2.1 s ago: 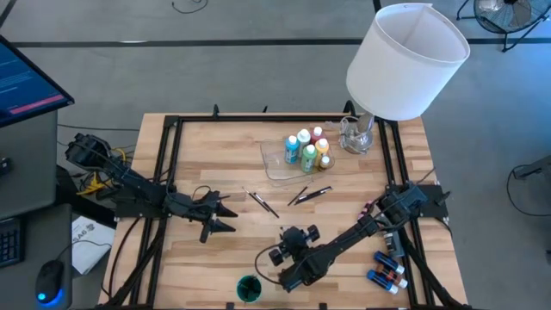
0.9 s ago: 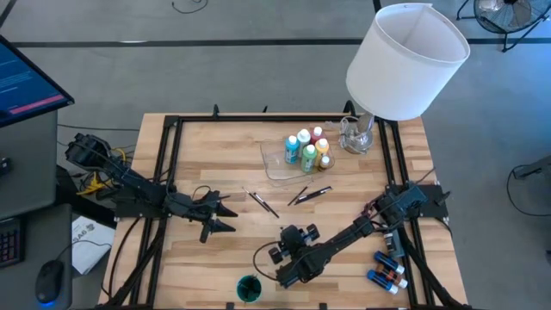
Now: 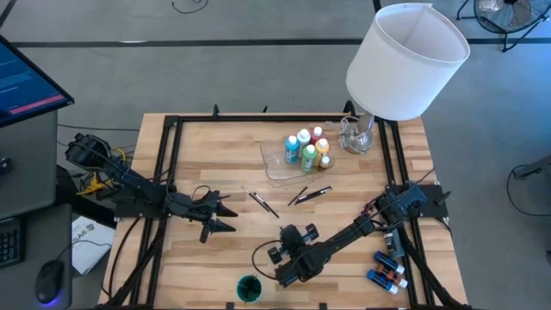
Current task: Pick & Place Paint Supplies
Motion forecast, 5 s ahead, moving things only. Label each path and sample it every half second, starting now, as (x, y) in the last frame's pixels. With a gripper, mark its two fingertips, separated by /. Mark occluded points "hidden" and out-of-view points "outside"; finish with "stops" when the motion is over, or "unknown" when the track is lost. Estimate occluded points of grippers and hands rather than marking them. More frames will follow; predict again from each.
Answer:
small fine-tipped paintbrush: (290, 241) (291, 240) (292, 239) (292, 240) (297, 253) (288, 254) (281, 261) (265, 271) (253, 282) (245, 295) (244, 291)
robot's right gripper: (286, 234)/(286, 233) (286, 231)/(286, 231) (287, 229)/(287, 229) (285, 230)/(285, 230) (290, 243)/(290, 243) (281, 246)/(281, 246) (273, 252)/(273, 252) (256, 266)/(256, 266) (237, 287)/(237, 287) (234, 293)/(234, 293) (231, 288)/(231, 288)

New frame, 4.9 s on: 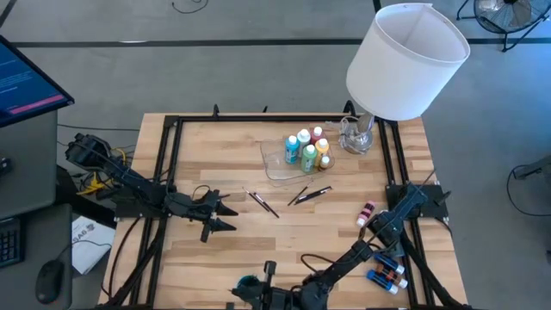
robot's right gripper: (232, 290)/(232, 290) (233, 282)/(233, 282) (232, 284)/(232, 284) (231, 283)/(231, 283) (232, 282)/(232, 281) (231, 281)/(231, 280) (231, 282)/(232, 279) (231, 282)/(232, 279) (231, 282)/(232, 279) (239, 284)/(240, 280) (246, 280)/(248, 277)

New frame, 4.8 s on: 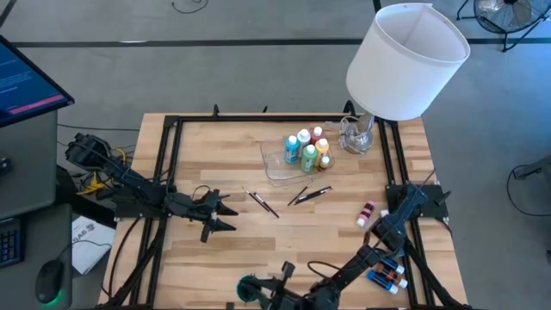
robot's left gripper: (237, 216)/(236, 225) (237, 216)/(236, 225) (237, 216)/(236, 225) (237, 216)/(236, 225) (237, 216)/(236, 225) (237, 216)/(236, 225) (237, 216)/(236, 225) (237, 216)/(236, 225) (236, 220)/(234, 229) (240, 209)/(239, 218) (243, 203)/(241, 211)
robot's right gripper: (244, 282)/(246, 278) (246, 279)/(248, 276) (258, 274)/(260, 272) (259, 273)/(259, 272) (229, 308)/(229, 307) (237, 299)/(237, 298) (290, 257)/(290, 256) (309, 255)/(309, 254) (308, 254)/(308, 253) (298, 235)/(298, 234) (293, 215)/(293, 214)

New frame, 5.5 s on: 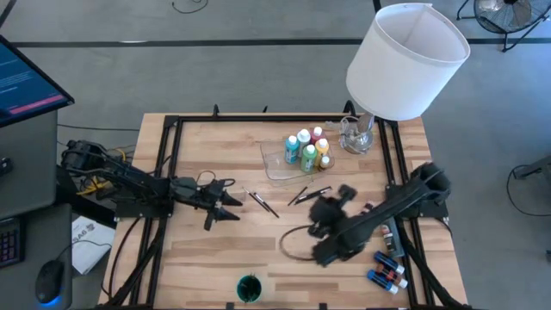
clear plastic tray: (297, 158) (297, 158) (297, 158) (299, 158) (299, 157) (300, 155) (301, 153) (302, 151) stops
robot's left gripper: (242, 206)/(240, 214) (252, 193)/(252, 202) (281, 195)/(282, 203) (291, 190)/(292, 201) (289, 188)/(291, 199) (286, 183)/(289, 194) (284, 176)/(288, 187) (292, 184)/(295, 194) (302, 186)/(306, 197) (301, 187)/(307, 199) (301, 183)/(309, 195)
robot's right gripper: (318, 194)/(319, 193) (310, 200)/(310, 199) (309, 208)/(309, 207) (314, 213)/(314, 212) stops

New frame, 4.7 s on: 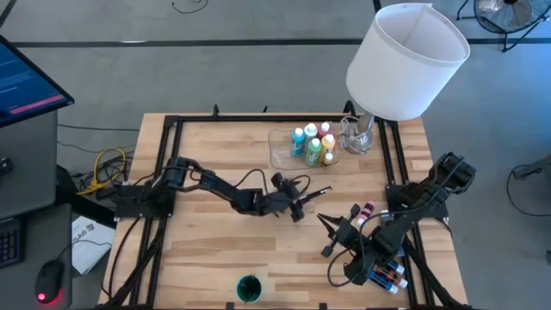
slender black paintbrush: (312, 197) (312, 197) (312, 197) (312, 197) (312, 197) (312, 197) (312, 201) (314, 205) stops
robot's left gripper: (302, 183)/(308, 194) (305, 188)/(311, 200) (307, 191)/(313, 203) (304, 186)/(311, 198) (304, 186)/(312, 198) (309, 195)/(313, 205) (309, 201)/(312, 211) (307, 209)/(309, 217) (310, 205)/(312, 212) (313, 204)/(315, 211) (311, 208)/(312, 215)

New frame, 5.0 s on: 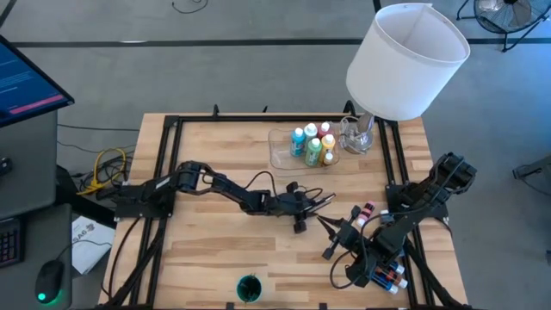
thin black paintbrush: hidden hidden hidden (306, 220) (305, 225) (304, 233) (304, 239) (302, 241) (300, 236) (300, 229) (300, 224)
thick black paintbrush: (319, 202) (319, 204) (318, 212) (316, 220) (315, 228) (316, 237) (319, 243) (320, 244) (323, 244) stops
slender black paintbrush: (316, 208) (316, 209) (314, 216) (312, 223) (312, 230) (313, 239) (314, 245) stops
robot's left gripper: (311, 208)/(312, 215) (310, 212)/(311, 219) (311, 218)/(310, 225) (310, 227)/(309, 231) (307, 234)/(306, 237) (304, 243)/(303, 245) (301, 251)/(300, 253) (305, 243)/(302, 250) (287, 209)/(285, 220) (269, 201)/(267, 214) (265, 211)/(261, 223)
robot's right gripper: (318, 217)/(318, 216) (318, 217)/(318, 216) (318, 217)/(318, 216) (318, 217)/(318, 216) (318, 217)/(318, 216) (318, 217)/(318, 216) (318, 217)/(318, 216) (318, 217)/(318, 216) (318, 218)/(318, 217) (314, 217)/(315, 216) (313, 196)/(317, 192)

